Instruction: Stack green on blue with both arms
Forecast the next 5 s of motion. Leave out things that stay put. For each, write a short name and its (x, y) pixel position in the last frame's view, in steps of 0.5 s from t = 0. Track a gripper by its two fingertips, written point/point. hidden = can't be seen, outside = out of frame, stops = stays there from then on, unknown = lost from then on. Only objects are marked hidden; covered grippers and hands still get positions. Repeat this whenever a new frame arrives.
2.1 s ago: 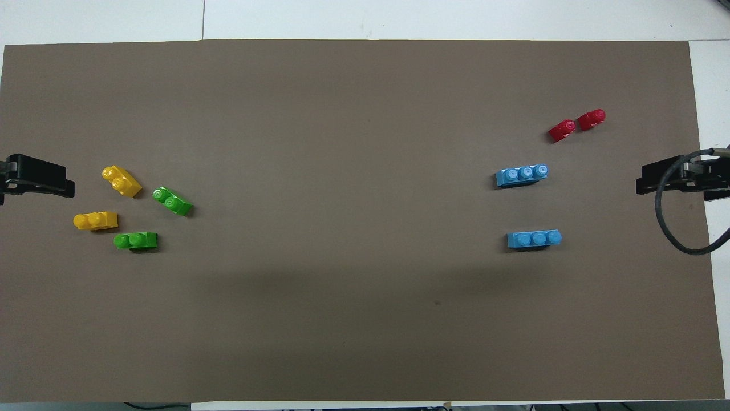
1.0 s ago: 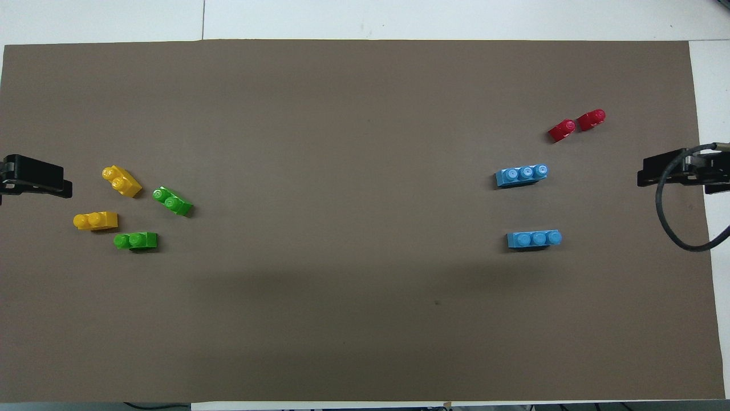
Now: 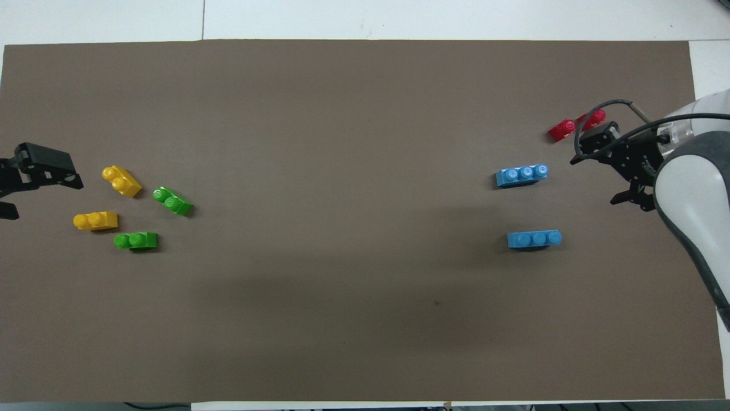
robot's left gripper: (74, 181)/(14, 210) (92, 171)/(51, 214) (111, 173)/(83, 219) (138, 170)/(113, 211) (157, 167)/(134, 204) (166, 175)/(143, 210) (173, 180)/(151, 213) (176, 182)/(154, 215) (172, 184)/(156, 210) (170, 182)/(154, 207) (167, 186)/(160, 198)
robot's right gripper: (612, 197)/(575, 161) (593, 198)/(568, 155) (576, 191)/(558, 147) (563, 185)/(549, 142) (552, 187)/(539, 146) (543, 191)/(530, 152) (549, 190)/(536, 152) (545, 191)/(534, 153) (545, 190)/(534, 155) (538, 185)/(531, 162) (534, 181)/(530, 167)

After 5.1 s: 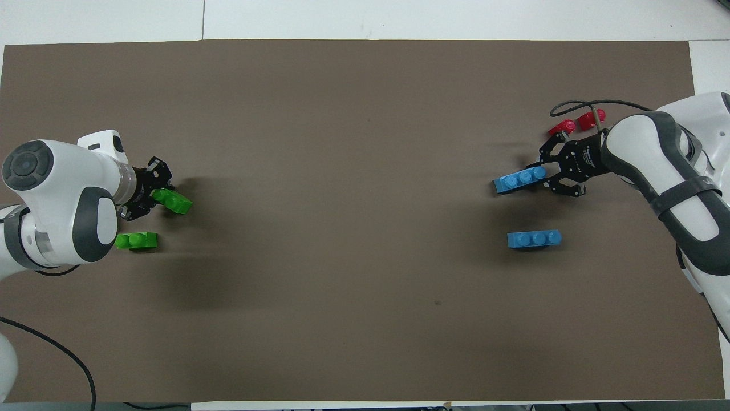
green toy brick: (172, 201) (167, 199) (160, 189) (144, 167) (198, 170) (260, 176) (307, 190) (323, 195) (326, 196) (327, 196) (338, 204)
long blue toy brick: (520, 179) (506, 172) (454, 168) (405, 177) (385, 187) (370, 196) (364, 201) (361, 208) stops
robot's left gripper: (167, 186)/(159, 198) (163, 185)/(156, 197) (153, 175)/(146, 188) (136, 153)/(132, 169) (188, 155)/(187, 172) (249, 167)/(249, 184) (292, 181)/(293, 198) (311, 188)/(311, 205) (309, 187)/(310, 204) (312, 187)/(312, 204) (324, 194)/(323, 211)
robot's right gripper: (534, 181)/(529, 168) (520, 175)/(516, 161) (466, 175)/(462, 159) (419, 184)/(417, 168) (395, 199)/(394, 184) (385, 205)/(385, 191) (380, 209)/(380, 194) (374, 217)/(376, 203) stops

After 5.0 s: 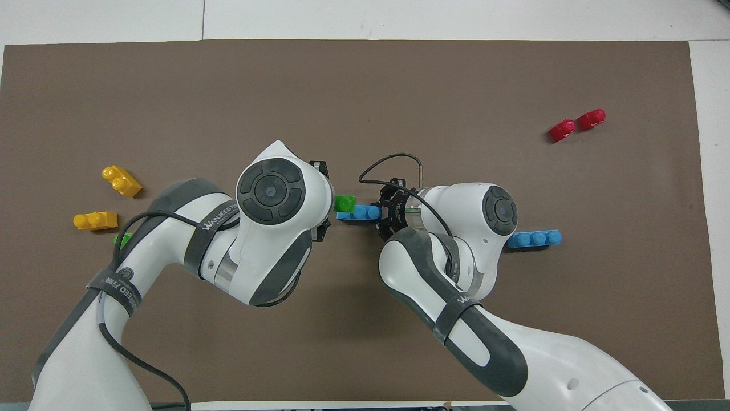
green toy brick: (338, 203) (343, 215) (347, 216) (348, 214) (351, 213) stops
robot's left gripper: (323, 193)/(323, 210) (331, 203)/(329, 219) (334, 204)/(332, 219) (335, 202)/(333, 217) (336, 202)/(335, 217) (336, 192)/(332, 223) (329, 181)/(323, 223) (280, 153)/(272, 197) (214, 130)/(197, 173) (144, 120)/(111, 158) (77, 145)/(26, 172)
robot's right gripper: (374, 220)/(374, 205) (374, 220)/(374, 205) (374, 220)/(374, 205) (374, 220)/(374, 205) (374, 220)/(374, 205) (374, 220)/(374, 205) (374, 220)/(374, 205) (374, 220)/(374, 205) (380, 233)/(381, 201) (381, 236)/(382, 200) (406, 226)/(409, 188)

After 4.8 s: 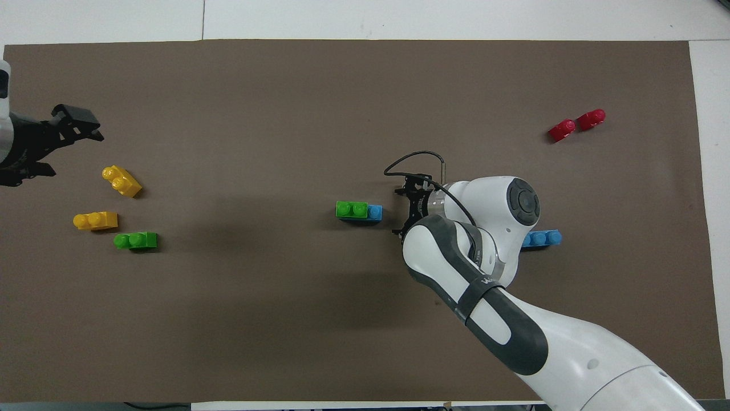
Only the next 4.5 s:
robot's left gripper: (95, 134)/(50, 167) (56, 157)/outside (43, 167)/outside (39, 169)/outside (40, 170)/outside (28, 181)/outside (45, 178)/outside (41, 180)/outside (43, 176)/outside (40, 173)/outside
robot's right gripper: (394, 229)/(397, 193) (442, 215)/(442, 175) (562, 184)/(533, 146) (679, 173)/(624, 159) (727, 198)/(662, 187) outside/(674, 211) (729, 216)/(663, 213) (728, 211)/(661, 207) outside/(666, 208) outside/(669, 208)

